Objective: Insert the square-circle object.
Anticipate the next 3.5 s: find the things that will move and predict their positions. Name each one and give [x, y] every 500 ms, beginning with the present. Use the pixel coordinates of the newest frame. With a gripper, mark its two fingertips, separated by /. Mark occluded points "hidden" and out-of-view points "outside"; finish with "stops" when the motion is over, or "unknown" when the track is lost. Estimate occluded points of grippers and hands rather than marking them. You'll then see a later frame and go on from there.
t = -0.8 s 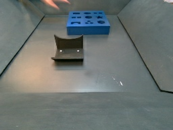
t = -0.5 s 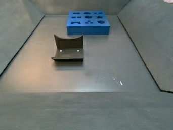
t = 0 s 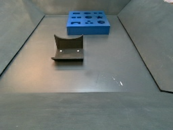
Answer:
red square-circle peg: hidden hidden hidden [95, 1] [97, 3] [99, 5] [99, 8] [98, 11]
robot gripper: outside outside outside outside outside [100, 3]/[100, 1] [99, 7]/[99, 5] [98, 12]/[98, 10]

